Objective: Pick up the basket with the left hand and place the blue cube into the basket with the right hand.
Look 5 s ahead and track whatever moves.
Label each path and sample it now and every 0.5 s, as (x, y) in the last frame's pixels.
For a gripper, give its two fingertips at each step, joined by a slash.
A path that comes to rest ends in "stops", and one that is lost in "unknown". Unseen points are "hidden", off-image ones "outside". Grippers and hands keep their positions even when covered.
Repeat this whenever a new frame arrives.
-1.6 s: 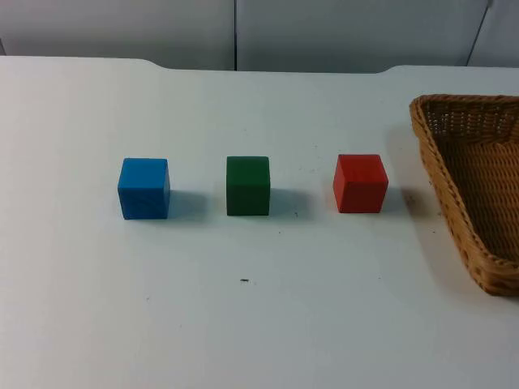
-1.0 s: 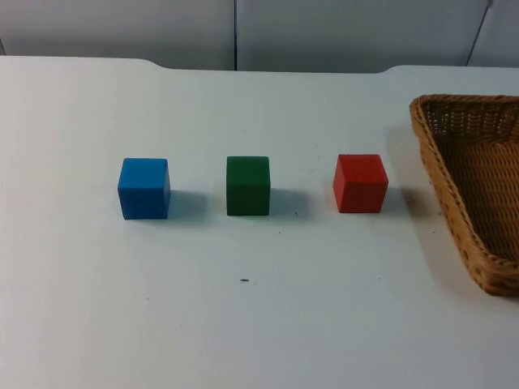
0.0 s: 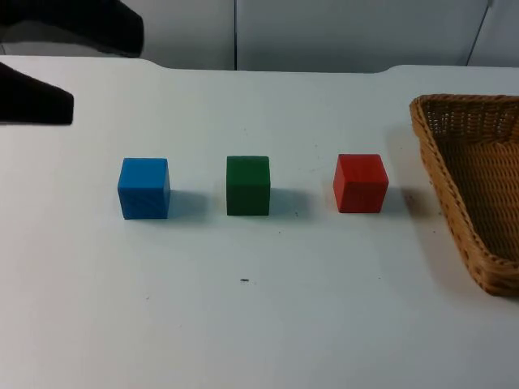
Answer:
wicker basket: (501, 188) (501, 188) (501, 188) (501, 188) (501, 188) (501, 188) (504, 168) (512, 117) (431, 93) (291, 86) (167, 86)
robot's left gripper: (71, 111)/(125, 57) (213, 135)/(282, 104) (349, 189)/(431, 170) (402, 246)/(484, 232) (432, 243)/(513, 225) (449, 254)/outside (481, 250)/(490, 248) (512, 188)/outside (432, 103)/(442, 100) (257, 102)/(266, 98) (37, 134)/(45, 130)

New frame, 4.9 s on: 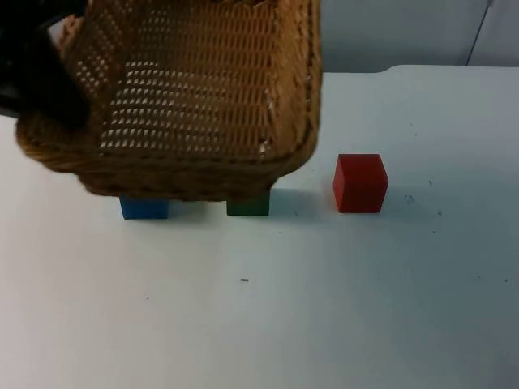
wicker basket: (178, 81) (120, 104) (63, 126) (15, 145) (12, 148) (8, 151) (5, 154) (5, 154) (6, 153) (6, 150) (6, 144)
blue cube: (144, 189) (144, 189) (144, 189) (144, 189) (144, 189) (144, 189) (144, 189) (144, 189) (144, 189) (139, 192) (138, 174)
robot's left gripper: (71, 121)/(80, 118) outside outside outside outside outside outside outside outside outside outside
robot's right gripper: outside outside outside outside outside (157, 83)/(199, 29) (138, 164)/(173, 117) (138, 207)/(161, 153) (132, 221)/(155, 169) (134, 220)/(152, 181) (135, 207)/(152, 180)

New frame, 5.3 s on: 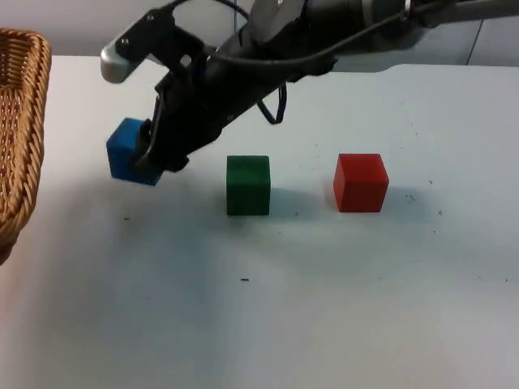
wicker basket: (6, 138) (7, 130) (19, 130) (28, 131) (27, 136) (27, 146) (32, 173) (34, 180) (36, 188) (38, 194) (38, 194)
blue cube: (136, 152) (126, 3) (56, 58) (0, 105) (3, 121) (7, 140) (20, 171) (23, 179) (27, 187) (29, 194) (29, 194)
robot's right gripper: (132, 169)/(152, 144) (108, 9)/outside outside outside outside/(19, 100) outside outside outside outside stops

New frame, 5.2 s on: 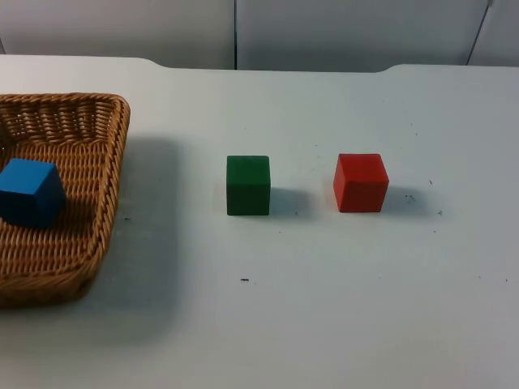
robot's right gripper: outside outside outside (283, 74)/outside (421, 135)/(470, 37) outside outside stops

